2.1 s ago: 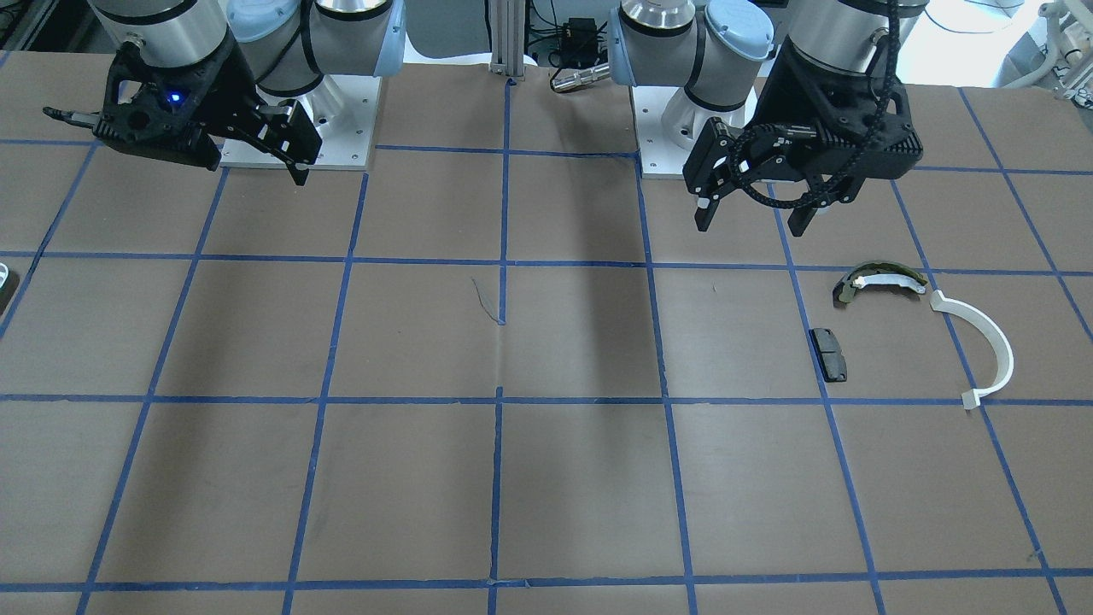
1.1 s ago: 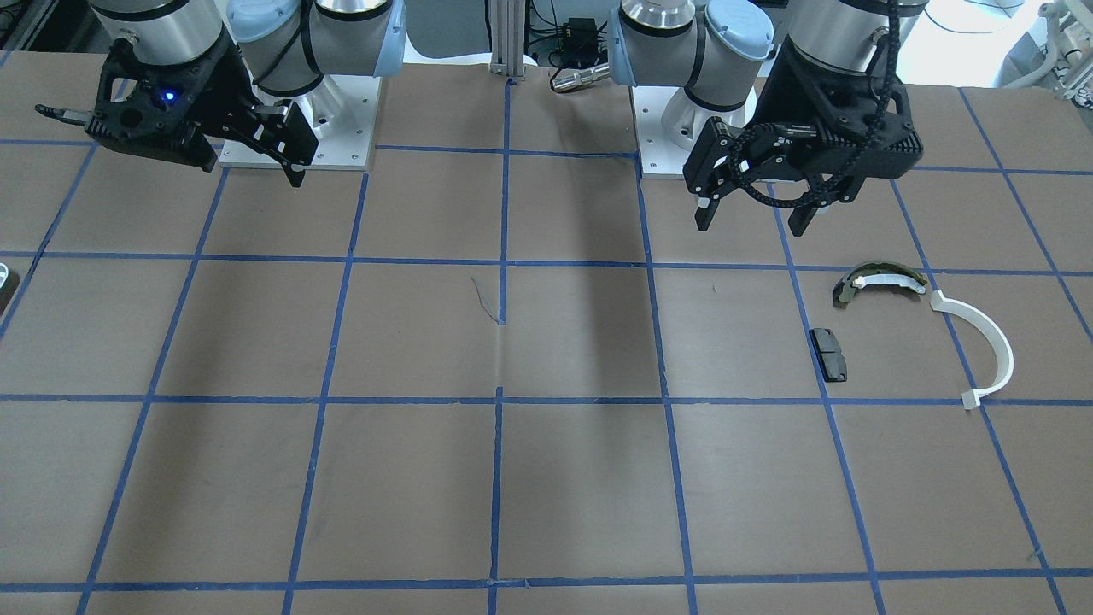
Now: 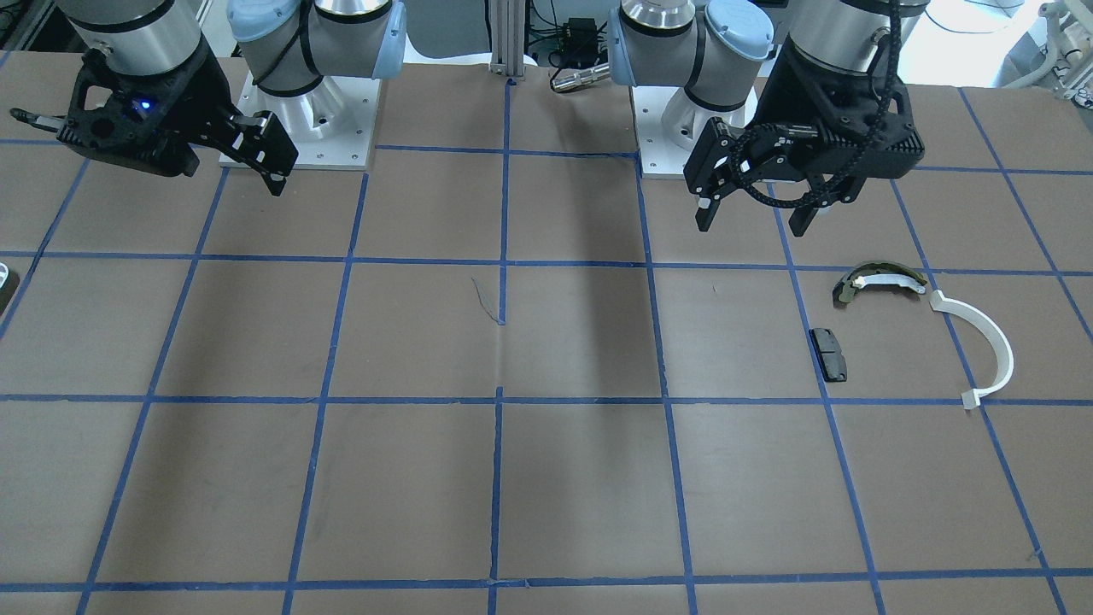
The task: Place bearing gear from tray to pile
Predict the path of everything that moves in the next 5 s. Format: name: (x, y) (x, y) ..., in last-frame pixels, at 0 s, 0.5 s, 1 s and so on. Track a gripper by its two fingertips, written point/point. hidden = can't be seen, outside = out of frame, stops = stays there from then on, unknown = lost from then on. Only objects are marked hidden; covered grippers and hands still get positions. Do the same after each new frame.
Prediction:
robot's right gripper: (275, 190)/(195, 172) (166, 205)/(95, 176) (51, 219)/outside outside outside outside outside outside outside outside outside

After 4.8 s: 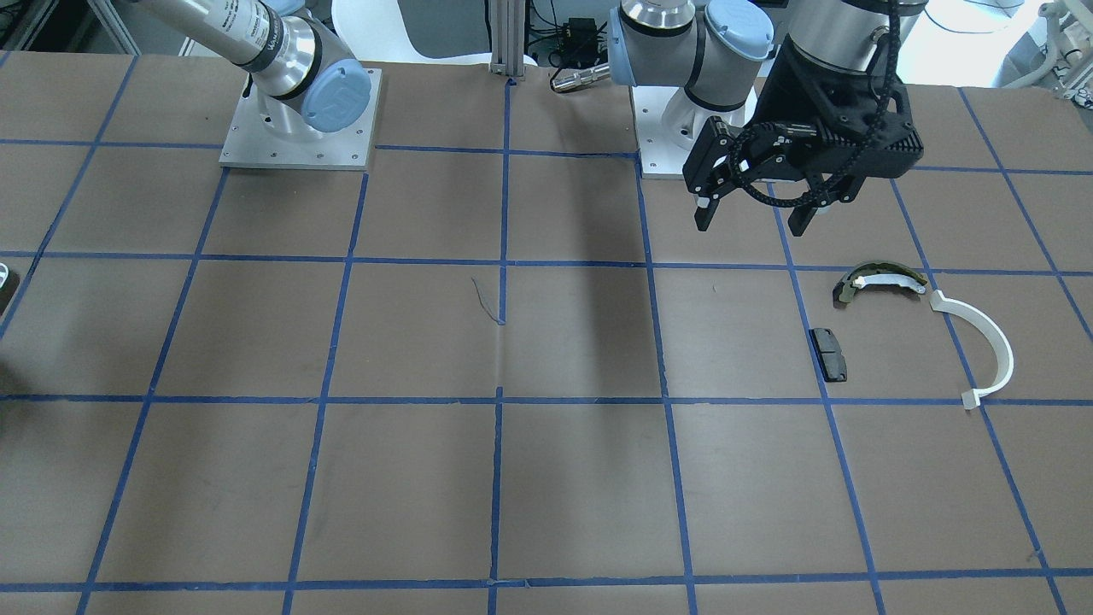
robot's right gripper: outside outside outside outside (24, 373)/(8, 369) (242, 400)/(225, 394) (431, 363)/(416, 357) (540, 348)/(525, 342) (563, 350)/(549, 345) (564, 361)/(522, 344) (435, 390)/(378, 361)

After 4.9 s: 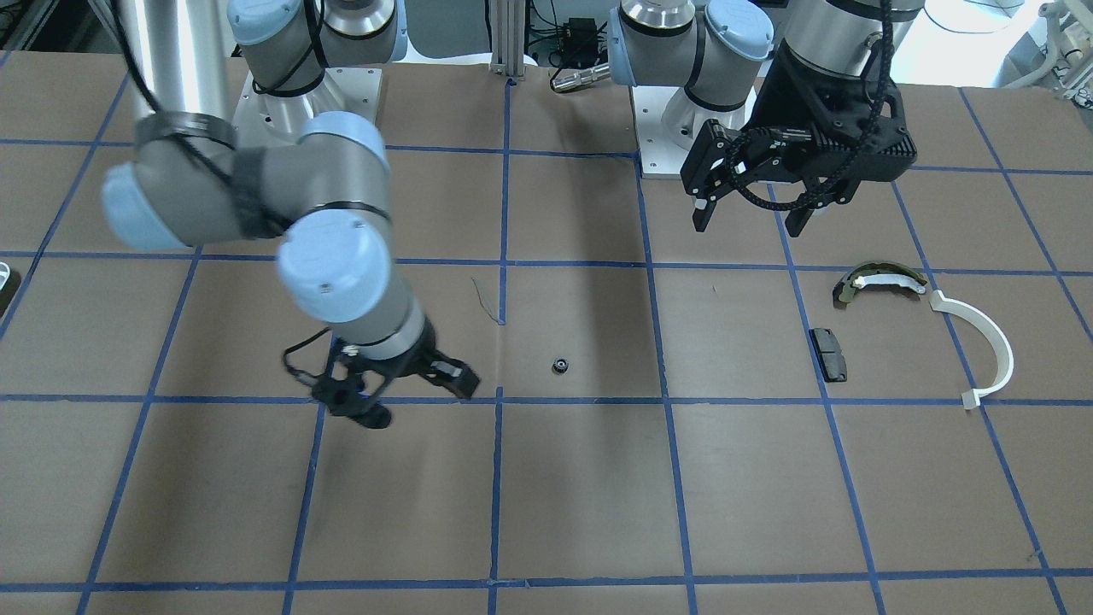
robot's left gripper: (787, 232)/(702, 227) (777, 239)/(694, 234) (752, 222)/(674, 219) (651, 269)/(579, 268) (615, 340)/(551, 342) (601, 356)/(543, 358) (589, 364)/(535, 366) (572, 369)/(547, 370) (583, 366)/(564, 367) (702, 376)/(682, 379) (860, 372)/(840, 372)
robot's right gripper: (465, 389)/(408, 359) (215, 380)/(155, 352) (56, 350)/(5, 313) outside outside outside outside outside outside outside outside

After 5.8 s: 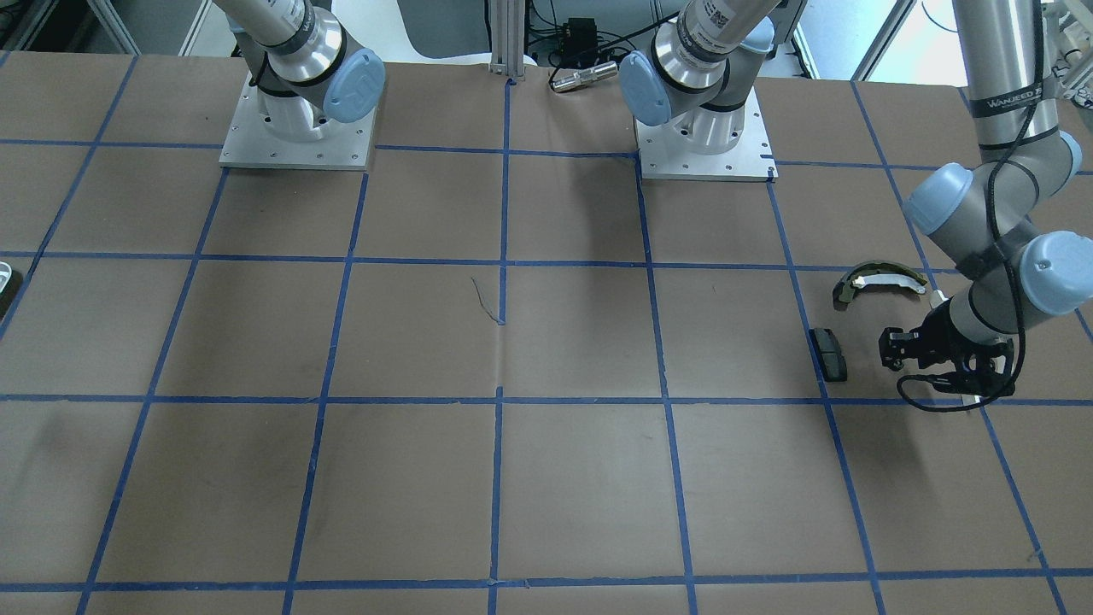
robot's left gripper: (915, 363)/(885, 361) (941, 363)/(880, 359) (915, 335)/(845, 337) (833, 268)/(753, 271) (778, 235)/(697, 238) (763, 237)/(684, 241) (681, 251)/(610, 259) (615, 307)/(555, 317) (583, 331)/(526, 340) (570, 337)/(525, 344) (553, 343)/(539, 345)
robot's right gripper: outside (147, 406)/(132, 400) (391, 380)/(378, 373) (522, 336)/(509, 329) (541, 334)/(527, 327) (548, 347)/(494, 325) (415, 369)/(352, 349) (296, 327)/(226, 313) (289, 258)/(214, 250) (289, 238)/(213, 231) (285, 231)/(207, 225)

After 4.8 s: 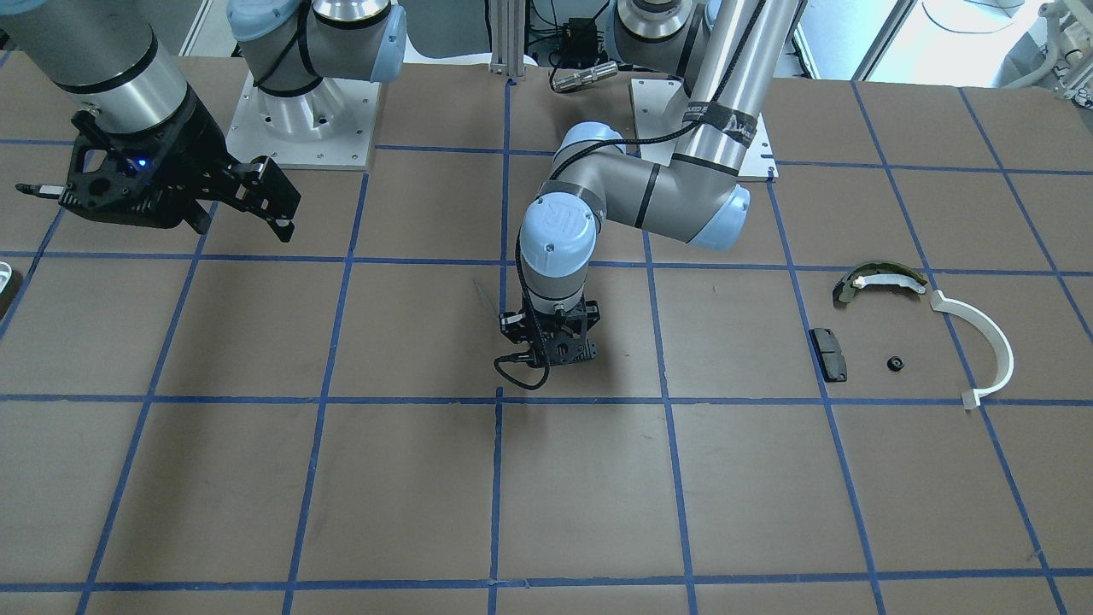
robot's left gripper: (557, 342)/(535, 345) (556, 342)/(542, 344) (641, 338)/(626, 340) (778, 343)/(763, 344) (870, 349)/(855, 349) (889, 359)/(875, 359) (896, 358)/(864, 359) (926, 349)/(863, 347) (846, 305)/(772, 308) (769, 249)/(685, 245) (769, 207)/(685, 203)
robot's right gripper: (286, 234)/(209, 226) (289, 229)/(210, 223) (308, 222)/(226, 218) (314, 218)/(231, 219) (305, 218)/(222, 218) stops

